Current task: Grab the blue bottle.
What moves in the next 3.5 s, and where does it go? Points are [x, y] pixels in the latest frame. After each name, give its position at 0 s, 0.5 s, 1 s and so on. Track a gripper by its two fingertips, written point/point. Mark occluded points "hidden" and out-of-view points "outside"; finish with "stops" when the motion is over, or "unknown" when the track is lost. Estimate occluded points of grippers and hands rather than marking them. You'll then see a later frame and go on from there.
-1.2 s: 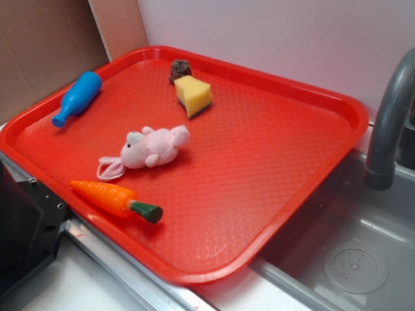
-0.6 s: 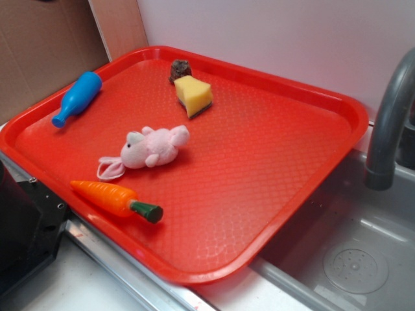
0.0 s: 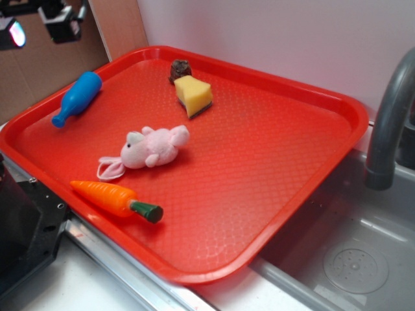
blue plastic bottle: [79, 97] [79, 97] [79, 97] [78, 97] [78, 97] [75, 86] [33, 34] [18, 3]
robot's right gripper: [19, 46]/[66, 41] [9, 54]/[55, 50] [32, 76]/[74, 64] [53, 95]/[95, 86] [69, 105]/[109, 101] [78, 101]/[109, 103] [37, 34]/[68, 36] [39, 0]/[70, 7]

